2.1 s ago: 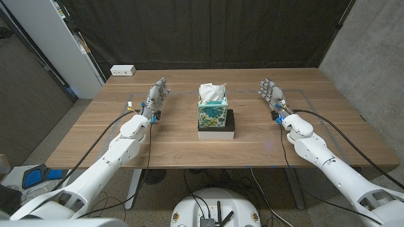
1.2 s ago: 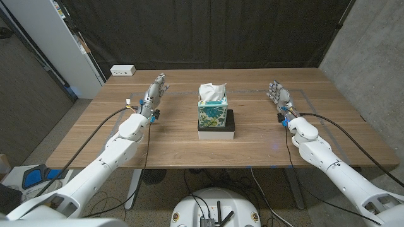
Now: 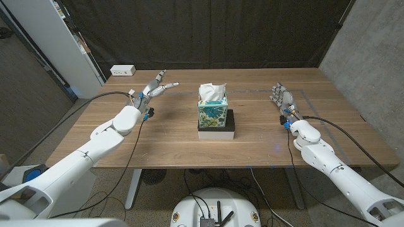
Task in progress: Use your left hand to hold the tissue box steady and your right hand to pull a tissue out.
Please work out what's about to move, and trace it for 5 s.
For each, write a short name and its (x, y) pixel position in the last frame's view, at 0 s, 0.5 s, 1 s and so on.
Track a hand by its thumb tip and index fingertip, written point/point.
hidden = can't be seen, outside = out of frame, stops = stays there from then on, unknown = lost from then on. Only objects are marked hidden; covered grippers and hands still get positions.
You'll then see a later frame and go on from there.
left robot hand: (179, 84)/(165, 70) (181, 85)/(166, 69) (181, 87)/(167, 71) (181, 90)/(166, 73) (182, 92)/(167, 75) (183, 95)/(168, 78) (183, 99)/(169, 80) (184, 102)/(170, 83) (185, 105)/(171, 85) (186, 109)/(172, 88) (186, 112)/(174, 90)

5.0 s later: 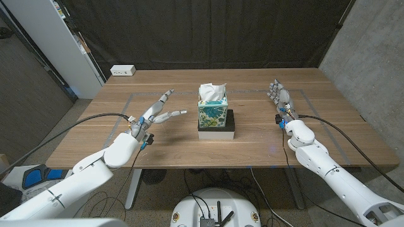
left robot hand: (186, 112)/(174, 90) (187, 114)/(175, 92) (188, 114)/(178, 92) (190, 112)/(182, 91) (194, 113)/(189, 91) (198, 115)/(194, 92) (202, 114)/(199, 92) (207, 115)/(204, 94) (209, 116)/(206, 95) (210, 115)/(206, 95) (208, 111)/(204, 91)

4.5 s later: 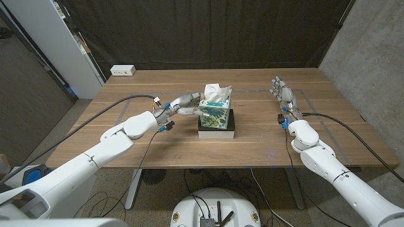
floral tissue box: (215, 110) (213, 105) (210, 100) (208, 95) (206, 93) stops
white tissue: (217, 93) (214, 88) (211, 82) (208, 76) (207, 73) (207, 73) (206, 74) stops
left robot hand: (210, 115)/(206, 95) (208, 111)/(204, 91) (205, 106)/(202, 86) (202, 101)/(199, 80) (201, 98)/(197, 78) stops
right robot hand: (281, 83)/(277, 77) (280, 83)/(277, 77) (280, 83)/(276, 78) (281, 84)/(276, 78) (281, 85)/(276, 79) (281, 85)/(277, 80) (282, 87)/(278, 81) (286, 89)/(282, 83) (291, 92)/(286, 86) (294, 95)/(290, 89) (296, 98)/(292, 91)

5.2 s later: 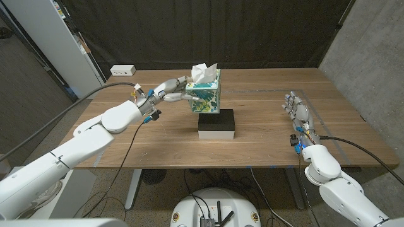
right robot hand: (297, 98)/(292, 91) (299, 93)/(294, 86) (300, 89)/(296, 82) (302, 83)/(297, 76) (303, 78)/(299, 70) (304, 72)/(300, 64) (305, 68)/(301, 60) (303, 65)/(300, 56) (294, 61)/(293, 55) (285, 58)/(285, 54) (278, 57)/(282, 52)

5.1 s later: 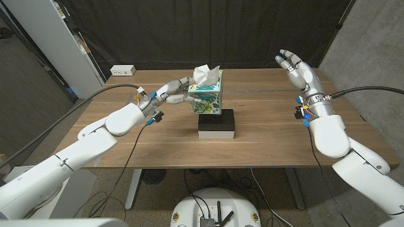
right robot hand: (276, 57)/(281, 51) (270, 59)/(276, 50) (266, 59)/(273, 49) (258, 59)/(265, 48) (249, 59)/(255, 46) (241, 59)/(246, 45) (235, 59)/(239, 45) (230, 59)/(233, 45) (225, 61)/(228, 48) (221, 64)/(223, 50) (217, 67)/(217, 53)

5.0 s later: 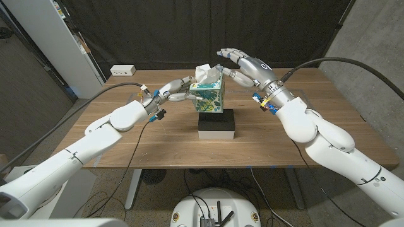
right robot hand: (217, 67)/(217, 53) (213, 70)/(213, 57) (210, 74)/(209, 60) (206, 78)/(205, 64) (206, 78)/(205, 67) (207, 75)/(207, 67) (207, 72)/(208, 66) (209, 69)/(210, 65) (210, 65)/(211, 61) (210, 59)/(210, 55) (210, 52)/(211, 49)

